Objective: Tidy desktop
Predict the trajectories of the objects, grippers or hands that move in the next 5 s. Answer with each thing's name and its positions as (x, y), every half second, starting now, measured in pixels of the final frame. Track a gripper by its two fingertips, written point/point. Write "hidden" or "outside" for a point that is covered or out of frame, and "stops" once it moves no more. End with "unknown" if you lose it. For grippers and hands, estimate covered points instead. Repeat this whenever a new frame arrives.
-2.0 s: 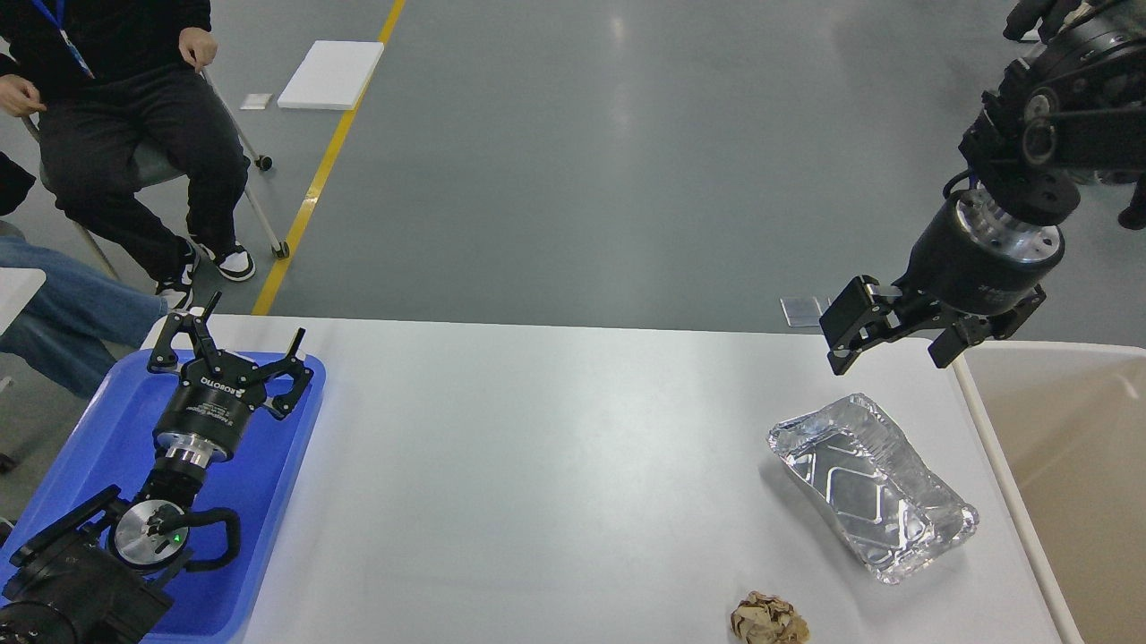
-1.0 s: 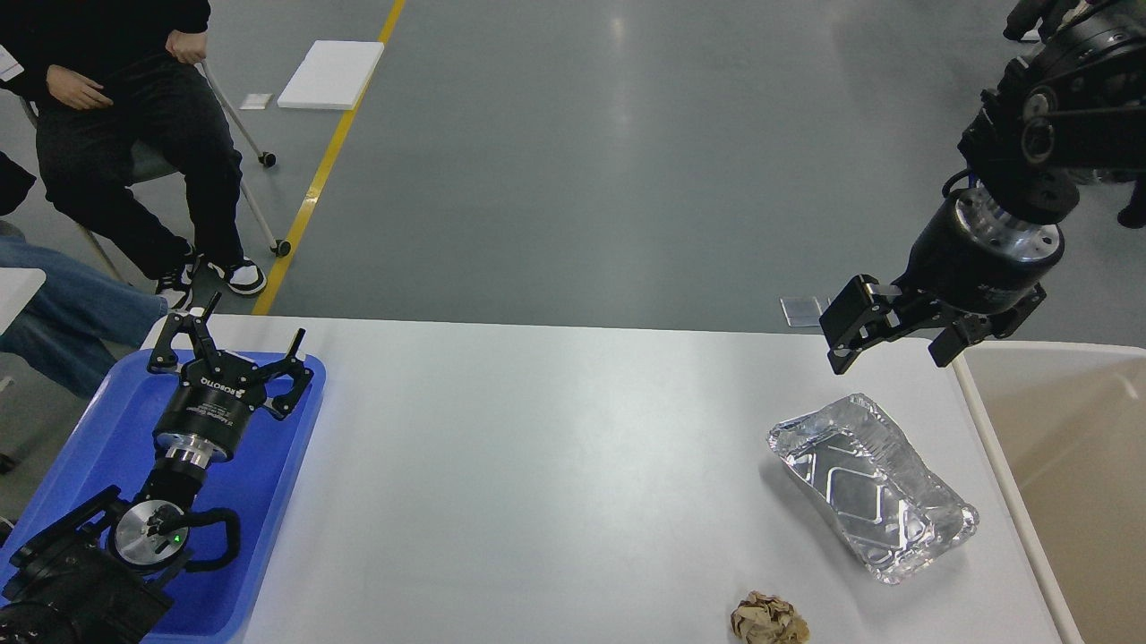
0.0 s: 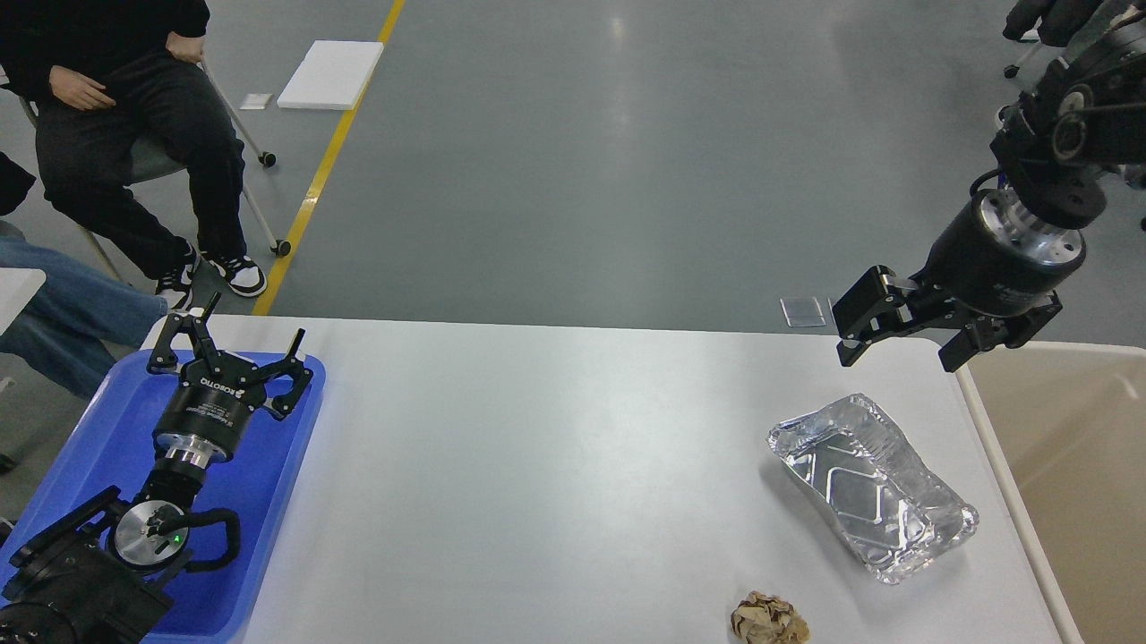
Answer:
aluminum foil tray: (870, 487) (870, 487) (870, 487) (870, 487) (870, 487) (870, 487) (870, 487) (871, 486) (872, 483) (876, 468) (907, 404)
robot's right gripper: (830, 340)/(919, 348) (829, 363)/(910, 362) (850, 391)/(923, 388) (863, 410)/(930, 410) (872, 424)/(938, 425) (860, 445)/(922, 441) (867, 452)/(923, 443) (883, 448)/(902, 444) (891, 455)/(891, 455) (890, 429)/(890, 429) (919, 356)/(919, 356)

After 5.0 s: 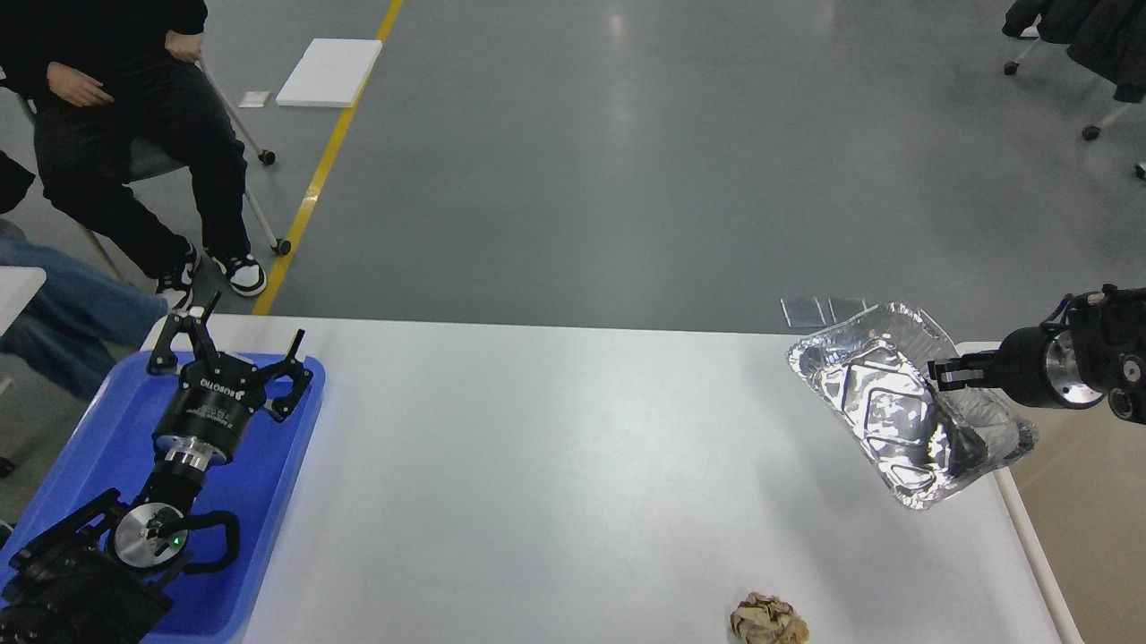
aluminum foil tray: (908, 402) (961, 371) (992, 291) (1032, 280) (1115, 269) (1142, 291) (1136, 394) (1117, 473) (1113, 472) (1110, 462) hidden
robot's right gripper: (921, 355)/(921, 355) (967, 316)/(967, 316) (997, 238)/(997, 238) (1056, 240)/(1056, 240) outside outside outside outside outside outside outside

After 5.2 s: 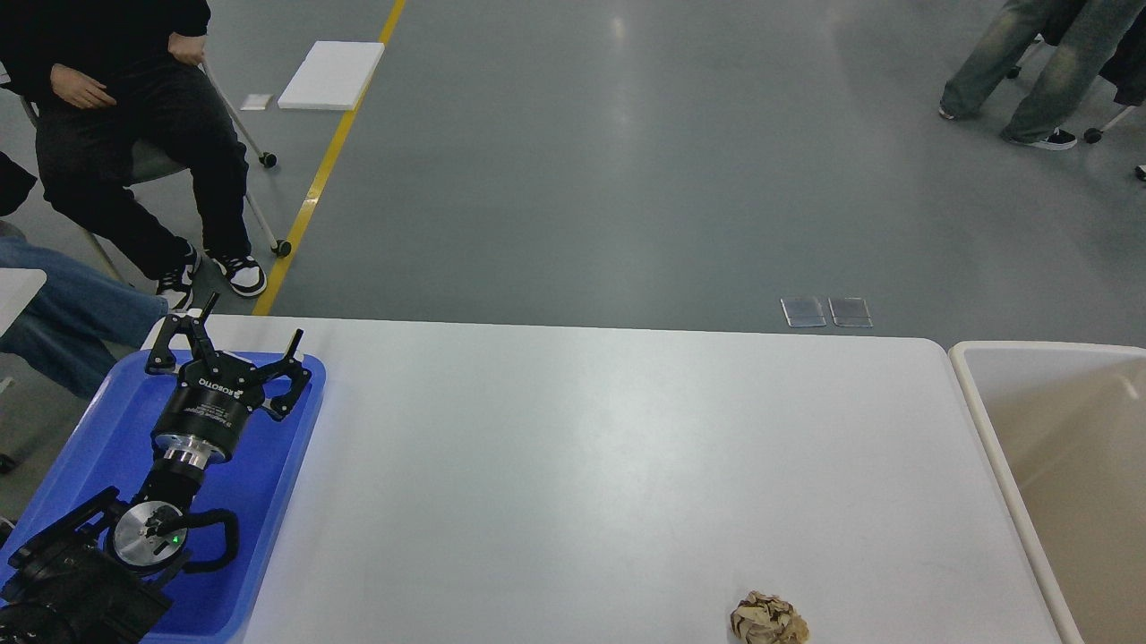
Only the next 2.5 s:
robot's right gripper: outside outside (1139, 380)/outside (1046, 361)/(1133, 386) (938, 352)/(1025, 367) (882, 320)/(971, 327)

